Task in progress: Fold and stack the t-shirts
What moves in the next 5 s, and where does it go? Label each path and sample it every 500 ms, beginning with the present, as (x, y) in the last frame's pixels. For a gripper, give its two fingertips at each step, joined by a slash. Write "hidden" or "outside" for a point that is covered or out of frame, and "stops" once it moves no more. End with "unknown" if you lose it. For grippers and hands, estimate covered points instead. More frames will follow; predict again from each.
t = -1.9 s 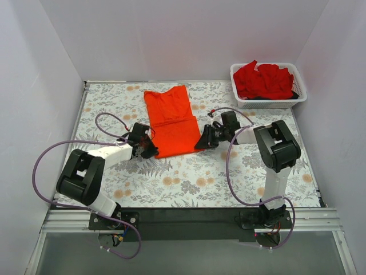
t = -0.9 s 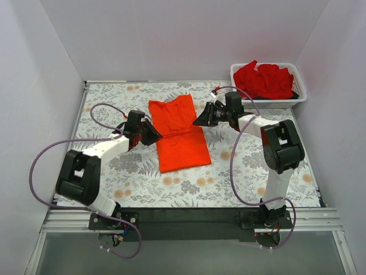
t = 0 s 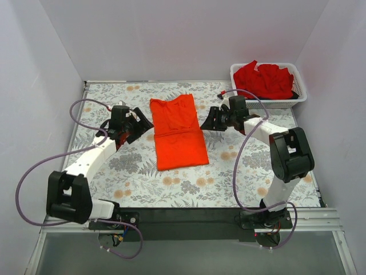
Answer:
orange t-shirt: (178, 133) (178, 133) (178, 133) (178, 133) (178, 133) (178, 133) (178, 133) (179, 150) (180, 159) (179, 153) (178, 151)
robot's left gripper: (146, 137)/(150, 121) (152, 174)/(161, 160) (151, 176)/(161, 163) (151, 176)/(161, 163) (154, 174)/(161, 164) (157, 172)/(162, 166) (162, 168)/(162, 168) (163, 188)/(163, 188) (169, 186)/(169, 186) (160, 162)/(160, 162) (153, 145)/(153, 145)
robot's right gripper: (200, 127)/(207, 128) (205, 161)/(214, 160) (206, 162)/(214, 160) (206, 162)/(208, 162) (206, 162)/(206, 162) (206, 162)/(206, 162) (206, 162)/(206, 162) (211, 179)/(211, 179) (215, 166)/(215, 166) (204, 141)/(204, 141) (192, 124)/(192, 124)

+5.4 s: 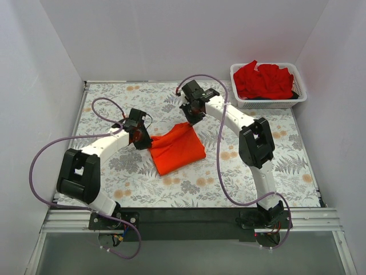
orange t-shirt: (177, 149) (177, 149) (174, 146) (174, 146) (174, 146) (174, 145) (172, 144) (171, 142) (172, 141) stops
robot's left gripper: (152, 145)/(152, 145) (151, 144)/(151, 144) (148, 139)/(148, 139) (148, 137)/(148, 135) (149, 136)/(153, 126) (159, 138)/(160, 136) (154, 133)/(156, 128) (150, 123)/(152, 115) (149, 131)/(149, 128) (149, 129)/(151, 118) (161, 137)/(162, 133)
robot's right gripper: (191, 124)/(191, 124) (193, 130)/(193, 130) (191, 123)/(191, 123) (190, 125)/(191, 125) (188, 125)/(193, 123) (180, 134)/(184, 132) (190, 119)/(194, 119) (178, 114)/(181, 113) (177, 122)/(179, 124) (186, 118)/(189, 119) (186, 129)/(188, 130)

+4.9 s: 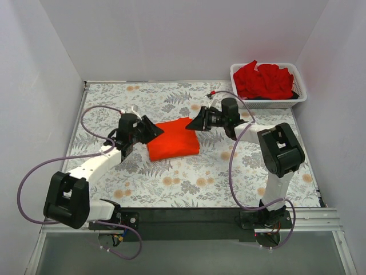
orange t-shirt: (173, 140) (172, 140) (172, 140) (172, 140) (172, 140) (172, 140) (173, 139) (173, 139) (173, 139) (182, 140) (210, 139)
robot's left gripper: (161, 133)/(162, 128) (155, 157)/(155, 155) (137, 137)/(140, 122) (123, 144)/(129, 127) (123, 144)/(130, 127) (124, 144)/(130, 127) (125, 143)/(132, 127) (125, 142)/(132, 126) stops
robot's right gripper: (186, 126)/(188, 127) (194, 146)/(195, 147) (172, 142)/(173, 142) (161, 153)/(163, 153) (165, 139)/(167, 139) (179, 118)/(181, 119) (185, 118)/(188, 120) (195, 126)/(203, 127) (190, 133)/(198, 133) (195, 136)/(195, 136) (245, 140)/(245, 140)

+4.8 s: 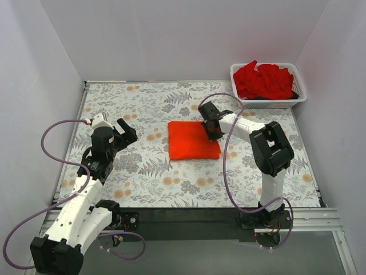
orange t-shirt: (193, 140) (229, 138) (261, 135) (272, 131) (273, 130) (276, 130) (278, 130) stops
robot's left gripper: (125, 141)/(131, 125) (126, 140)/(133, 125) (126, 142)/(134, 127) (127, 143)/(135, 128) (127, 143)/(136, 128) (128, 144)/(136, 128) (128, 144)/(136, 128) (129, 144)/(137, 129) (129, 144)/(138, 129) (127, 144)/(136, 128) (107, 141)/(112, 125)
robot's right gripper: (216, 139)/(216, 139) (266, 139)/(266, 139) (286, 128)/(286, 128) (296, 124)/(296, 124) (291, 124)/(299, 123) (250, 125)/(261, 125) (250, 131)/(254, 131) (259, 131)/(259, 131) (250, 130)/(258, 128) (250, 113)/(269, 112) (269, 133)/(293, 137)

